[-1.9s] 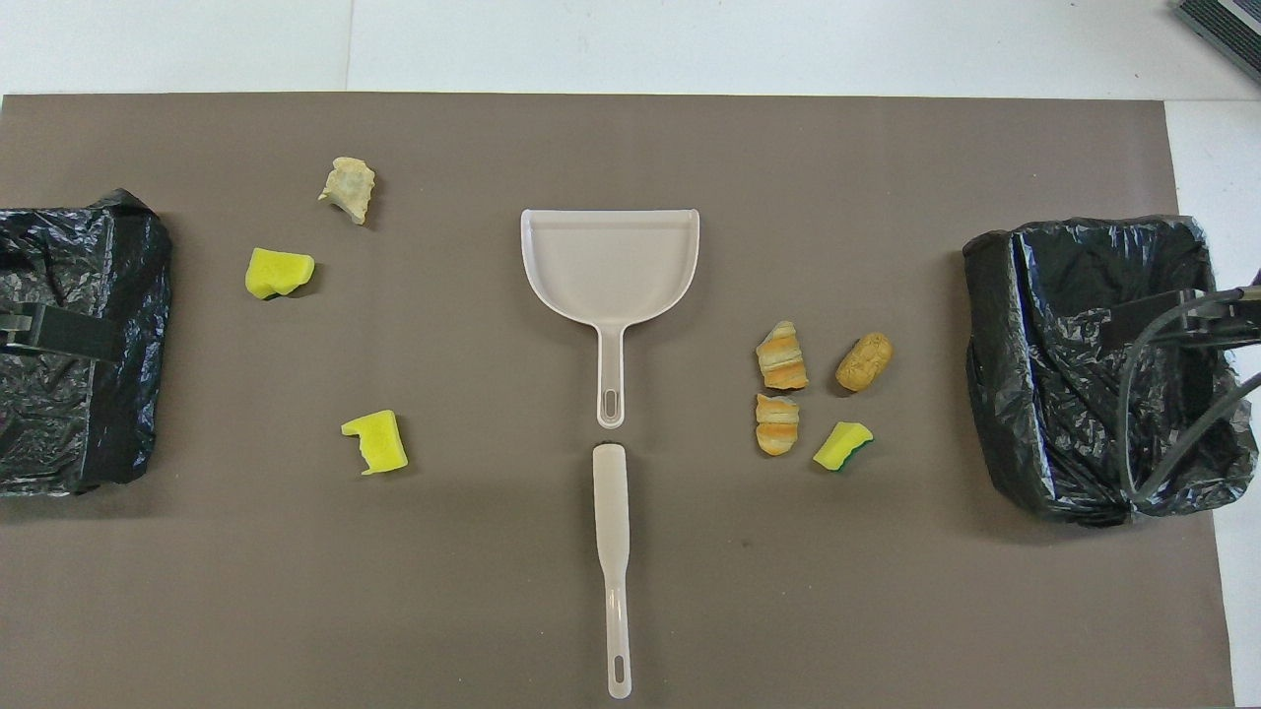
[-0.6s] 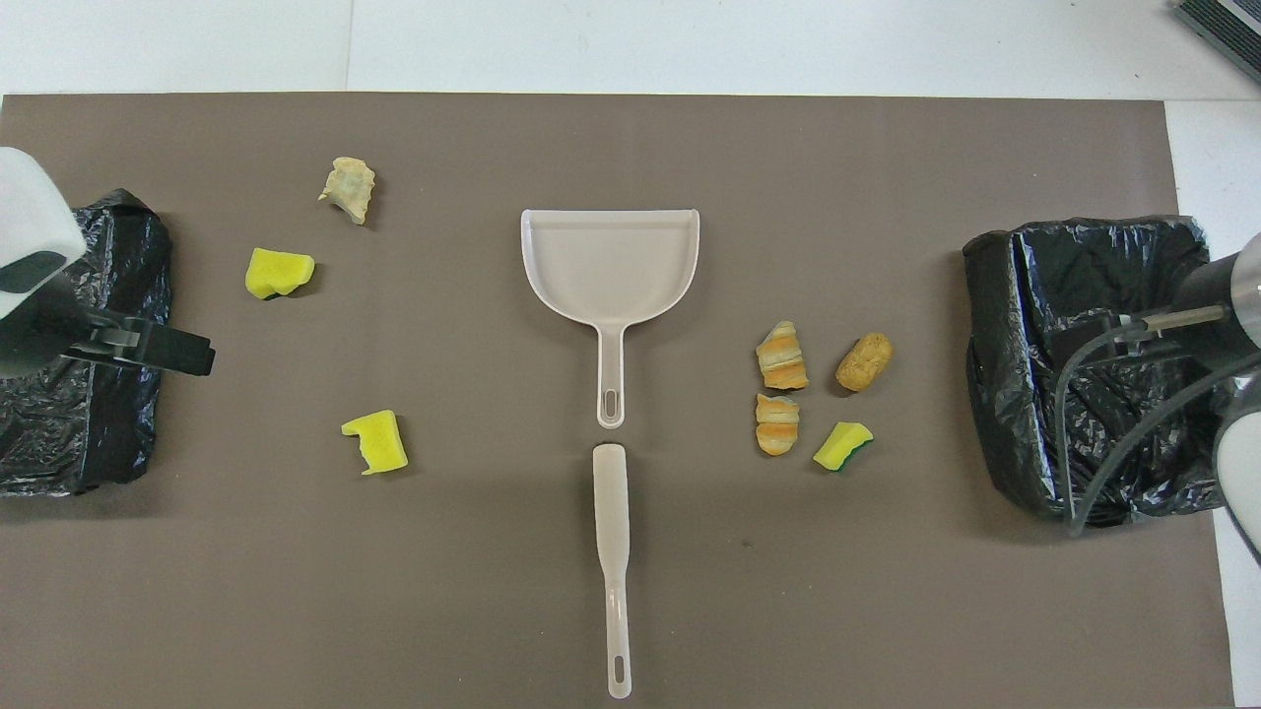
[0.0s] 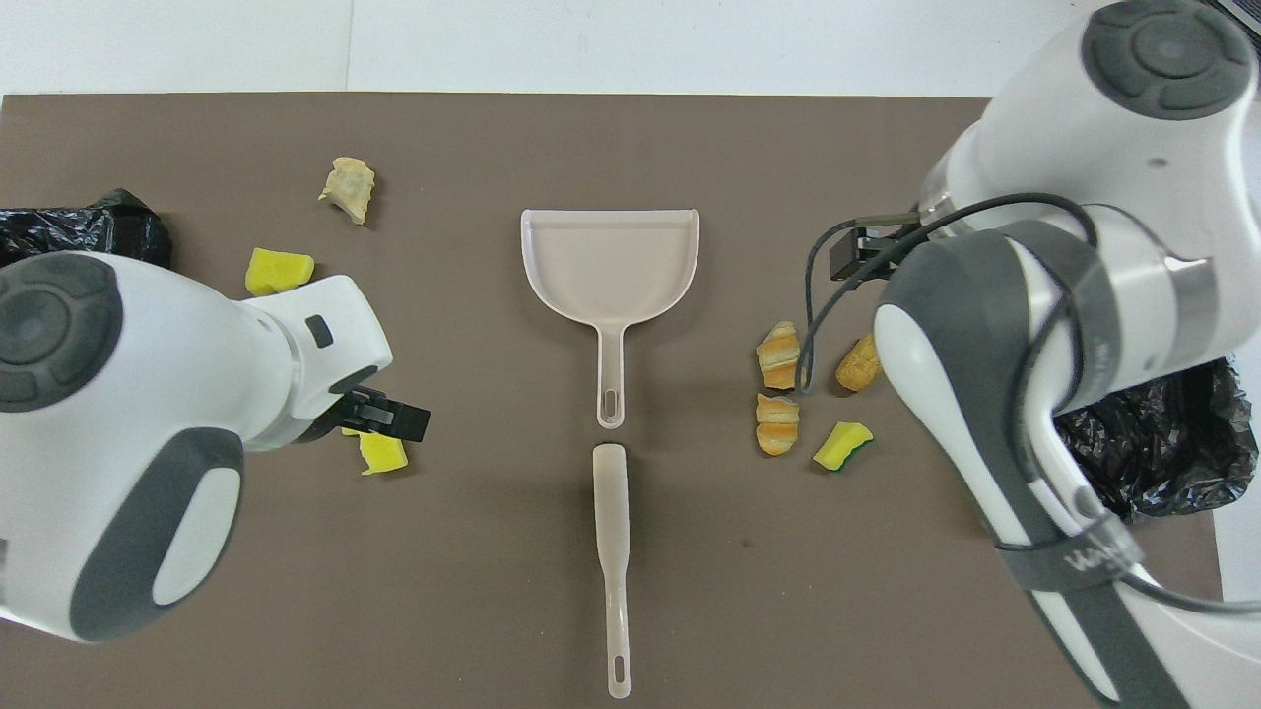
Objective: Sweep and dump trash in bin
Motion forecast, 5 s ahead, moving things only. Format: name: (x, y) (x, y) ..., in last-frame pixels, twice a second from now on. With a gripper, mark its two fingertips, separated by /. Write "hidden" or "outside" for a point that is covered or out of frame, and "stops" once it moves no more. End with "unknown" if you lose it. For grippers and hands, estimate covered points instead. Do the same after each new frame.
beige dustpan: (611, 278) (611, 278) (611, 278) (611, 278) (610, 277) (631, 263) (675, 247) (703, 240) (695, 290) (635, 376) (618, 394)
beige hand brush: (613, 563) (613, 563) (613, 563) (613, 563) (614, 563) (621, 559) (555, 518) (514, 490) (424, 383) (311, 211) (306, 219)
pale crusty bread piece: (349, 189) (349, 189) (349, 189) (349, 189) (349, 189) (349, 189) (349, 189) (349, 189) (349, 189) (349, 189) (364, 217)
robot's left gripper: (406, 417)/(316, 392) (555, 515)/(477, 494) (640, 597)/(563, 582) (654, 609)/(579, 599) (650, 611)/(593, 605) (630, 608)/(608, 606) (580, 589)/(558, 589) (446, 444)/(422, 444) (313, 315)/(290, 311) (265, 237)/(244, 228) (287, 249)/(270, 237)
robot's right gripper: (944, 278)/(851, 280) (791, 292)/(713, 291) (675, 331)/(600, 332) (644, 352)/(571, 357) (621, 362)/(592, 363) (655, 337)/(630, 339) (759, 298)/(738, 312) (821, 302)/(812, 326) (765, 365)/(762, 392) (744, 384)/(742, 410) (728, 387)/(726, 413)

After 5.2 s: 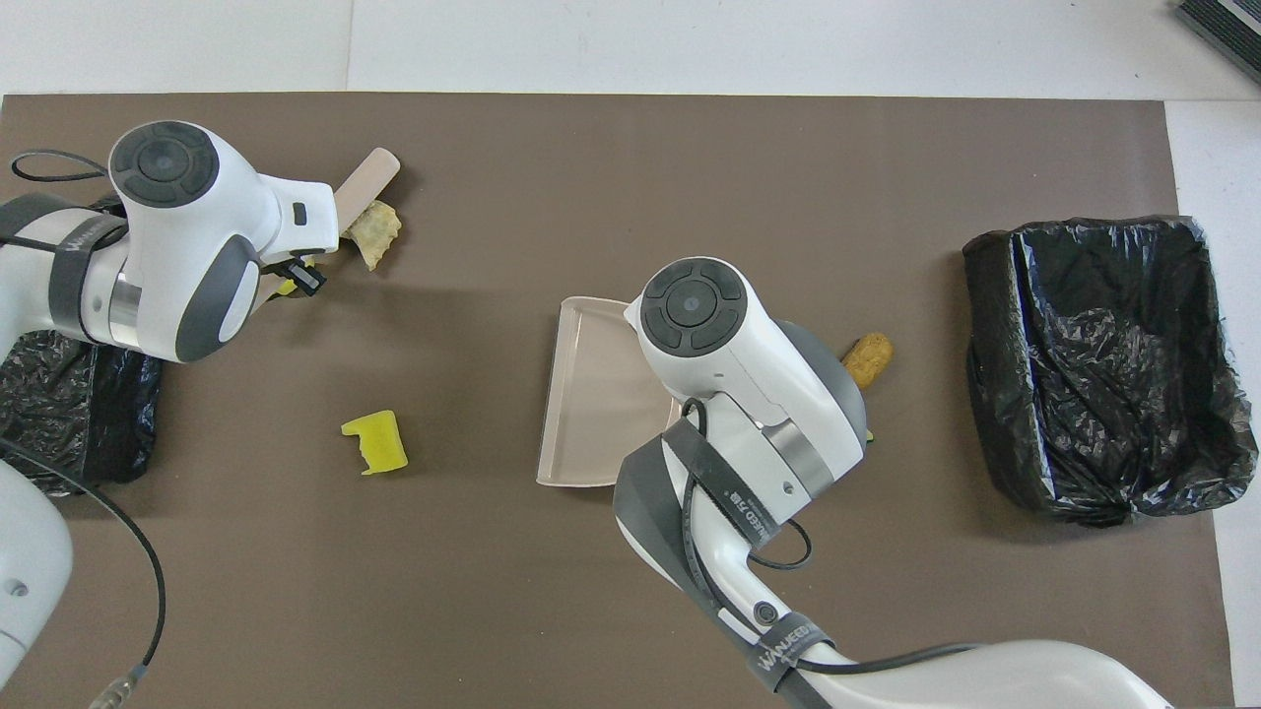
beige hand brush: (313, 238) (340, 303) (330, 352) (258, 310) (240, 315) (301, 369) (316, 401) (297, 433) (312, 461) (444, 451) (533, 441)
pale crusty bread piece: (372, 232) (398, 300) (422, 372) (418, 370) (418, 370) (427, 377) (471, 410) (471, 410) (471, 410) (494, 412) (611, 419)
yellow sponge chunk: (278, 272) hidden (278, 272) (281, 275) (306, 296) (372, 345) (408, 364) (408, 364) (408, 364) (492, 353) (577, 347)
notched yellow sponge piece: (376, 441) (376, 441) (376, 441) (376, 441) (376, 441) (376, 441) (376, 441) (376, 441) (377, 441) (478, 457) (567, 461)
robot's left gripper: (300, 290)/(283, 277) (333, 398)/(318, 382) (263, 368)/(243, 355) (169, 330)/(147, 321) (222, 354)/(203, 343) (308, 411)/(290, 401) (297, 448)/(276, 440) (277, 491)/(254, 493) (350, 498)/(329, 502) (464, 491)/(444, 493) (551, 482)/(531, 484)
robot's right gripper: (725, 388)/(723, 414) (725, 388)/(723, 414) (724, 388)/(722, 414) (722, 388)/(720, 414) (696, 403)/(694, 429) stops

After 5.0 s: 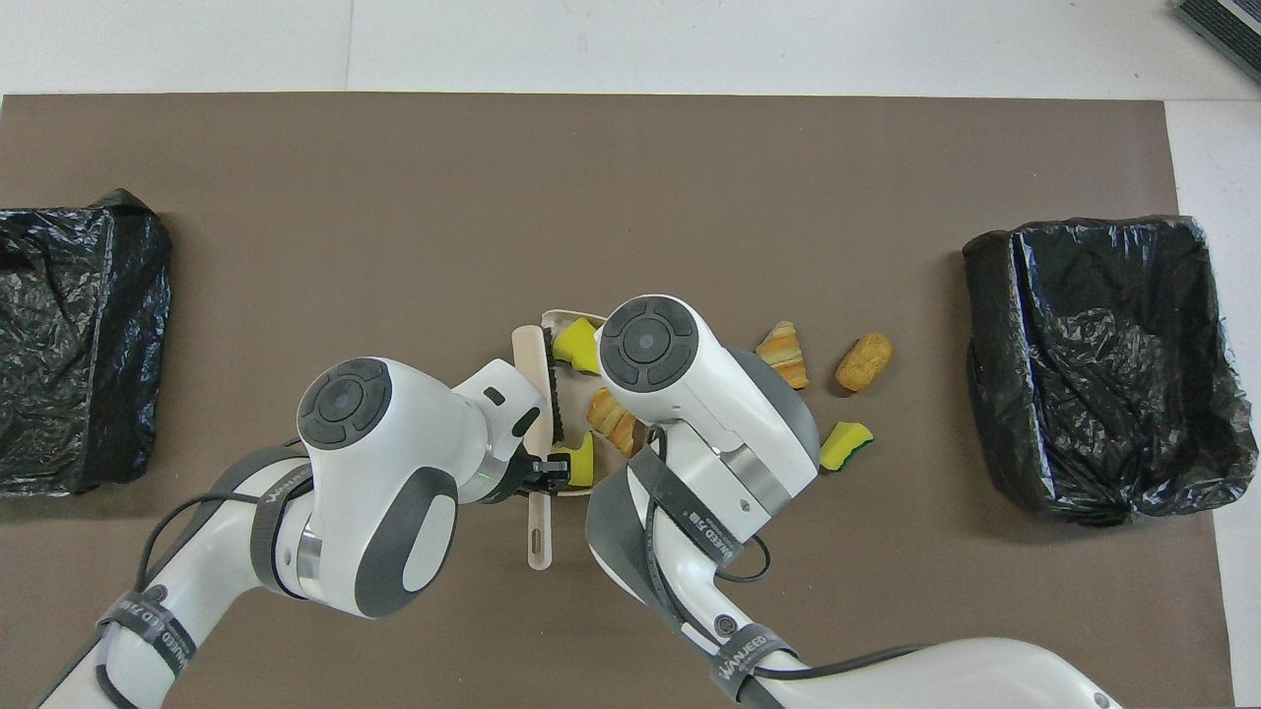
beige dustpan: (595, 410) (595, 410) (602, 405) (661, 369) (736, 351) (1099, 289) (1226, 313) (1231, 356) (1230, 348) (1236, 333) (1251, 339)
beige hand brush: (536, 441) (488, 406) (441, 394) (427, 418) (452, 452) (579, 587) stops
pale crusty bread piece: (615, 420) (615, 420) (622, 416) (686, 387) (756, 372) (1106, 321) (1249, 326) (1240, 363) (1108, 371) (1090, 382) (1088, 384)
yellow sponge chunk: (579, 347) (579, 352) (587, 348) (653, 308) (726, 288) (1090, 225) (1219, 243) (1208, 297) (1197, 292) (1179, 286) (1149, 312)
notched yellow sponge piece: (569, 461) (566, 461) (571, 457) (625, 424) (695, 411) (1038, 350) (1193, 378) (1224, 427) (1142, 420) (1159, 409) (1166, 408)
robot's left gripper: (551, 481)/(531, 483) (505, 446)/(484, 450) (444, 445)/(421, 448) (443, 471)/(421, 473) (544, 562)/(521, 564) (593, 635)/(571, 638) (597, 622)/(552, 628) (524, 487)/(444, 495) (431, 382)/(349, 389) (424, 368)/(339, 373) (379, 343)/(291, 350)
robot's right gripper: (697, 403)/(694, 428) (697, 403)/(694, 428) (699, 403)/(696, 428) (797, 373)/(791, 400) (1050, 324)/(1042, 354) outside outside outside outside outside outside

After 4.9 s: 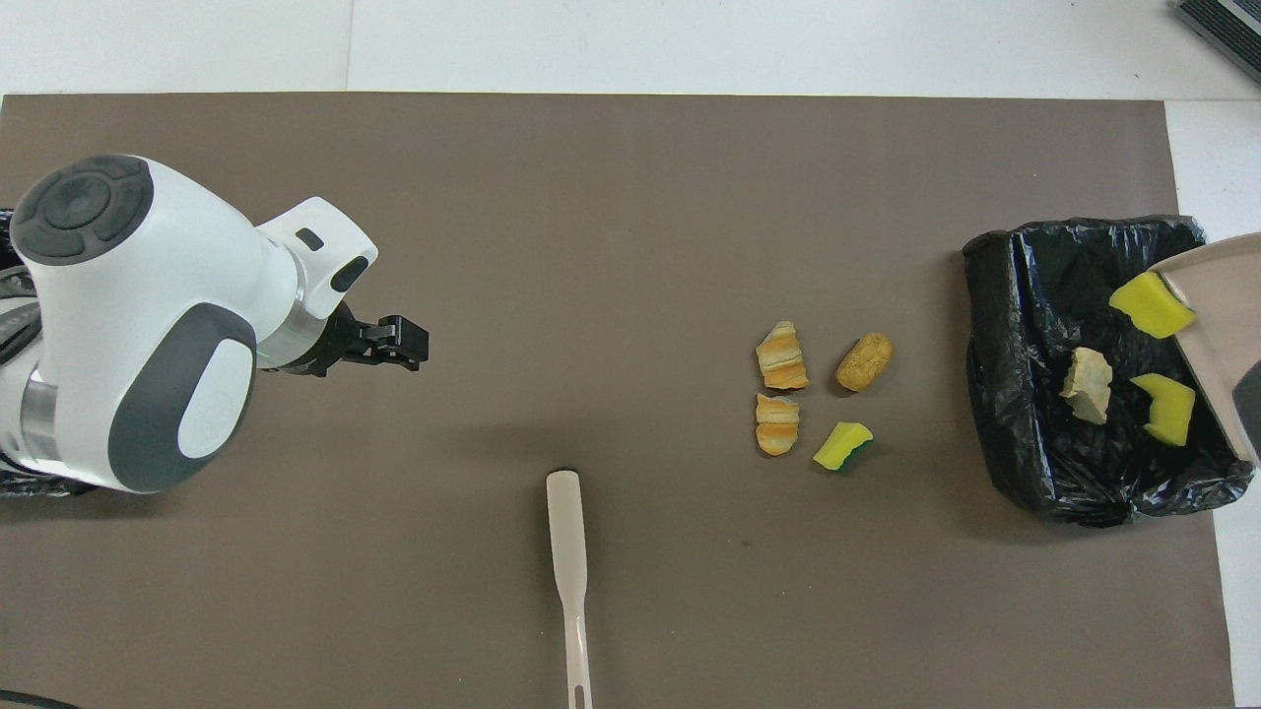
beige dustpan: (1253, 337) (1246, 345) (1143, 281) (900, 243) (733, 233) (613, 262) (565, 280) stops
yellow sponge chunk: (1151, 303) (1146, 337) hidden hidden (1145, 343) stops
robot's left gripper: (399, 352)/(313, 359) (267, 330)/(173, 330) (187, 334)/(81, 330) (162, 348)/(52, 339) (168, 351)/(58, 340) (167, 343)/(57, 332) (165, 340)/(55, 330) (204, 343)/(99, 329) (357, 317)/(266, 292) (494, 314)/(413, 295) (578, 358)/(504, 345)
robot's right gripper: outside outside (1234, 315)/(1209, 345) (887, 334)/(857, 342) (677, 342)/(650, 344) (583, 370)/(558, 371) (600, 367)/(541, 370) (644, 466)/(565, 476) (618, 577)/(542, 586) (627, 658)/(550, 671) (601, 651)/(565, 657)

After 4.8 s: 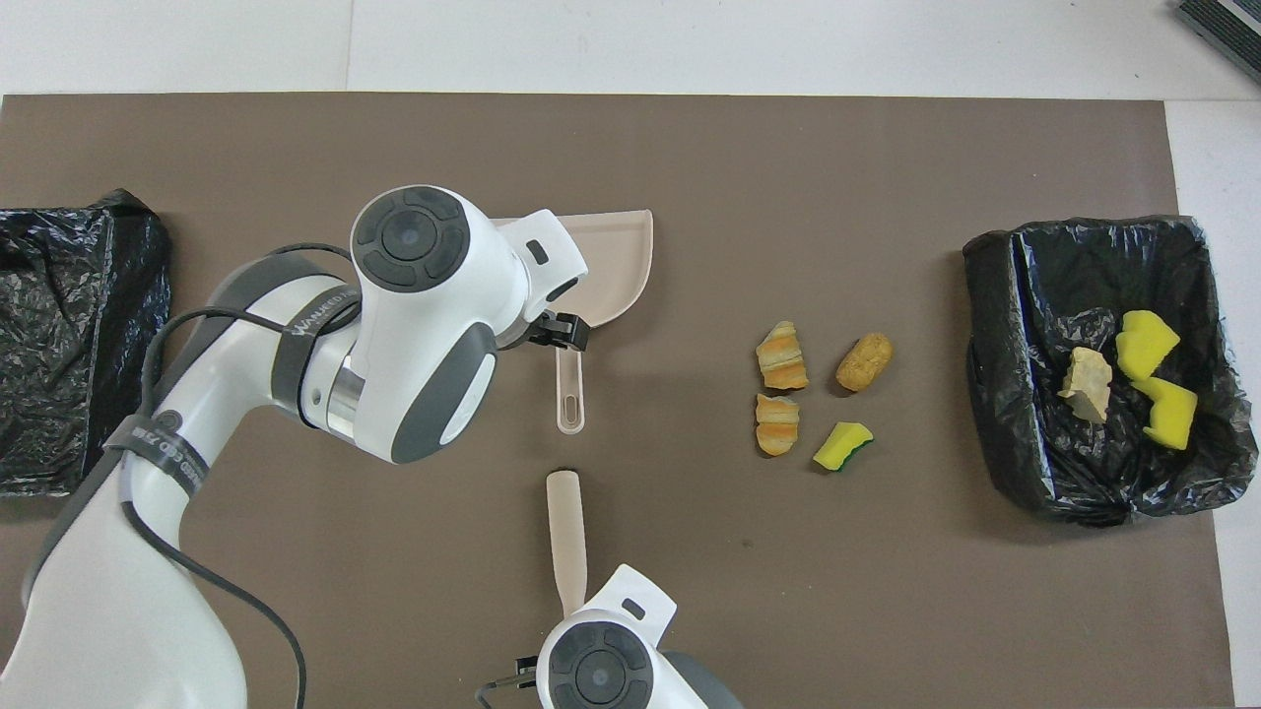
beige dustpan: (565, 280) (565, 280) (565, 282) (571, 276) (547, 279) (532, 294) (557, 352) (576, 389) (587, 412) (590, 418) (597, 418)
beige hand brush: (571, 591) (575, 587) (638, 570) (768, 509) (859, 450) (908, 410) (823, 437) (844, 433) (838, 448) (779, 462) (699, 444)
larger striped croissant piece: (782, 356) (782, 356) (782, 356) (782, 356) (782, 356) (772, 357) (730, 360) (714, 356) (705, 354) (700, 350) (692, 334)
smaller striped croissant piece: (776, 423) (776, 423) (776, 423) (776, 423) (776, 423) (770, 427) (742, 444) (729, 448) (721, 451) (698, 445) (645, 426)
golden-brown nugget: (863, 362) (863, 362) (863, 362) (863, 362) (863, 362) (844, 369) (766, 395) (752, 393) (743, 393) (724, 393) (668, 375)
yellow and green sponge piece: (843, 445) (843, 445) (843, 445) (843, 445) (843, 445) (833, 449) (791, 463) (795, 467) (791, 467) (749, 462) (703, 459)
robot's left gripper: (560, 335)/(484, 319) (591, 377)/(523, 368) (579, 385)/(543, 380) (559, 369)/(533, 366) (495, 345)/(470, 334) (443, 372)/(426, 350) (441, 391)/(435, 364) (459, 420)/(458, 393) (458, 427)/(458, 399) (466, 435)/(465, 409) (470, 437)/(470, 410)
robot's right gripper: (618, 654)/(555, 664) (594, 648)/(573, 651) (656, 630)/(635, 631) (819, 552)/(796, 553) (971, 452)/(948, 458) (927, 459)/(907, 464) (816, 485)/(796, 488) (825, 479)/(803, 479) (860, 514)/(838, 514) (785, 523)/(765, 521) (676, 508)/(658, 503)

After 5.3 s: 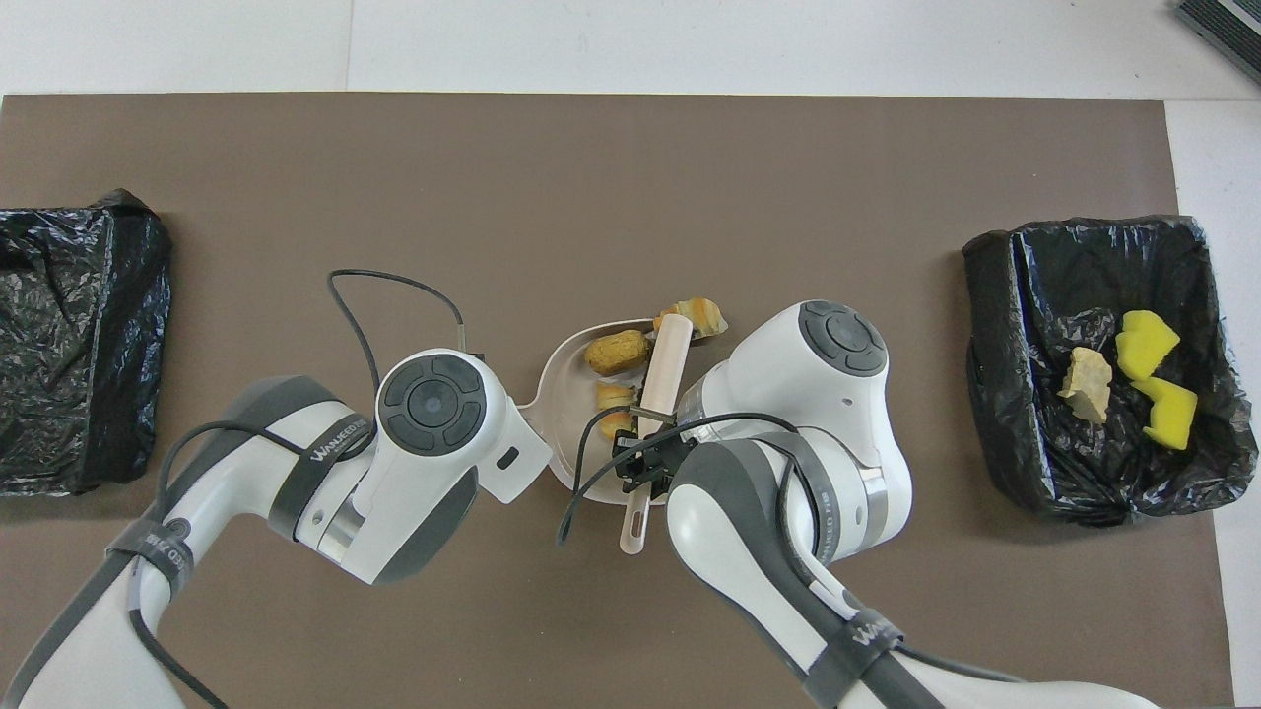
beige dustpan: (601, 412) (603, 404) (582, 400) (585, 397) (581, 390) (558, 365) (506, 352) (451, 341) (407, 321) (348, 306) (282, 307)
beige hand brush: (656, 429) (722, 402) (769, 371) (690, 426) (679, 440) (688, 459) (643, 510) (611, 549) stops
larger striped croissant piece: (692, 319) (696, 340) (697, 343) (624, 375) (605, 377) (581, 358) (528, 346) (478, 335) (437, 314) (382, 299) (319, 299)
smaller striped croissant piece: (615, 410) (621, 402) (590, 398) (573, 409) (565, 405) (539, 379) (484, 363) (431, 351) (388, 330) (330, 318) (266, 319)
golden-brown nugget: (617, 351) (619, 345) (584, 343) (582, 338) (576, 332) (547, 310) (496, 296) (450, 284) (408, 260) (350, 244) (286, 242)
yellow and green sponge piece: hidden (642, 445) (619, 441) (625, 439) (620, 436) (586, 421) (529, 409) (474, 399) (431, 382) (375, 370) (311, 372)
robot's left gripper: (480, 429)/(479, 403) (482, 427)/(479, 401) (455, 438)/(450, 412) (465, 436)/(460, 410) (466, 419)/(461, 394) (428, 394)/(424, 368) (377, 379)/(373, 352) (304, 357)/(303, 330) (222, 330)/(220, 300) (97, 346)/(96, 316) outside
robot's right gripper: (649, 491)/(630, 485) (768, 458)/(747, 462) (807, 415)/(791, 427) (717, 483)/(700, 493) (707, 487)/(687, 491) (710, 541)/(687, 542) (652, 584)/(630, 586) (624, 617)/(603, 618) (613, 618)/(592, 619) (660, 561)/(588, 571) (772, 423)/(693, 421)

